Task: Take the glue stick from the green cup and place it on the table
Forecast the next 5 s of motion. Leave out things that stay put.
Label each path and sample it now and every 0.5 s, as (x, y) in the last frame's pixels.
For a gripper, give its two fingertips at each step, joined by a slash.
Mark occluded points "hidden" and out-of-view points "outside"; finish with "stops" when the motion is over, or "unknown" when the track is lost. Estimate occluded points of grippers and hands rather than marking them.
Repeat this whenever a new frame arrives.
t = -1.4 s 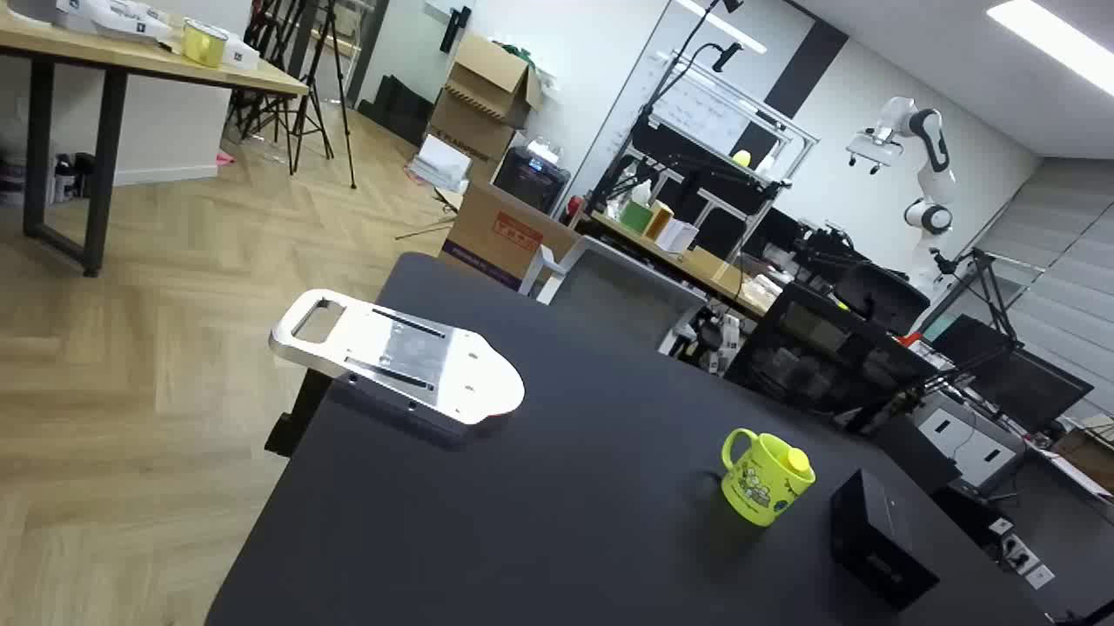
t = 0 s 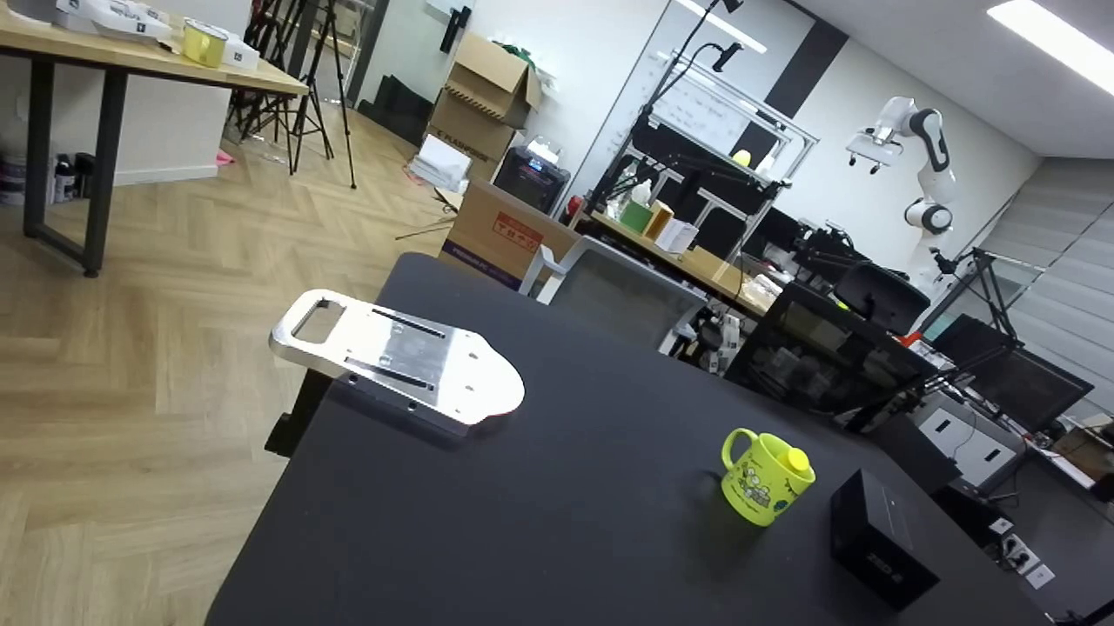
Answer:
green and yellow glue stick: (769, 485) (769, 485) (769, 485) (769, 484) (768, 481) (766, 478) (777, 458) (830, 423) (908, 426) (933, 493) (917, 546)
black robot gripper: outside outside outside (798, 413)/(846, 474) (791, 424)/(828, 471) (785, 436)/(811, 468) (795, 426)/(817, 449) (853, 394)/(874, 419) (933, 396)/(952, 425) (953, 460)/(976, 489) (930, 511)/(956, 539)

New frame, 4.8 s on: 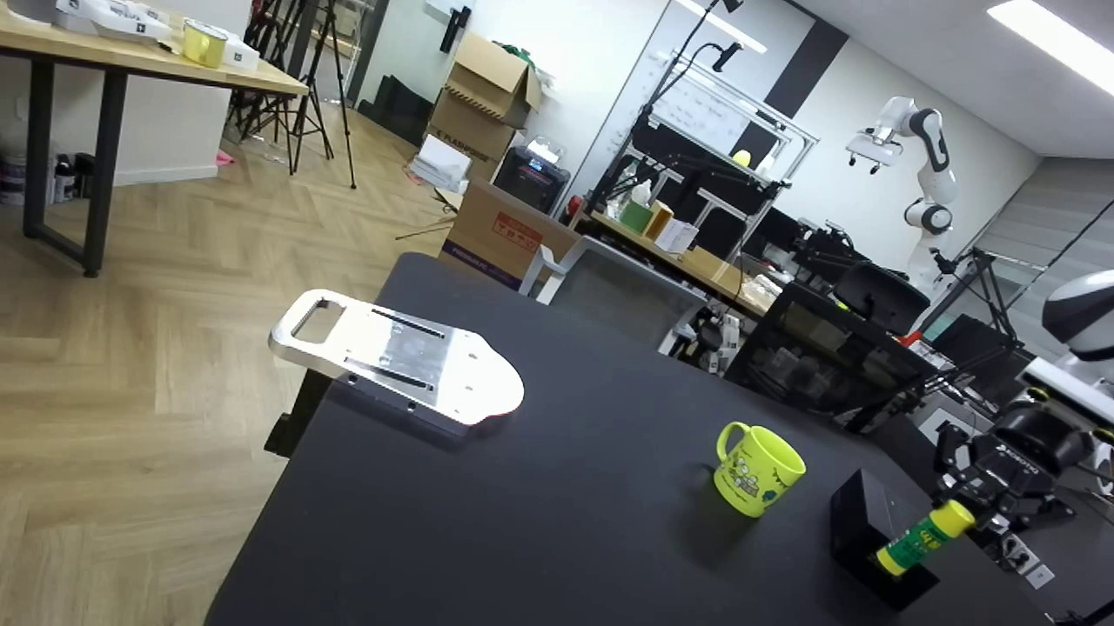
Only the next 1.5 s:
green and yellow glue stick: (924, 537) (905, 559) (891, 572) (889, 577)
black robot gripper: (940, 503)/(966, 530) (915, 524)/(942, 552) (899, 537)/(926, 565) (889, 521)/(947, 570)

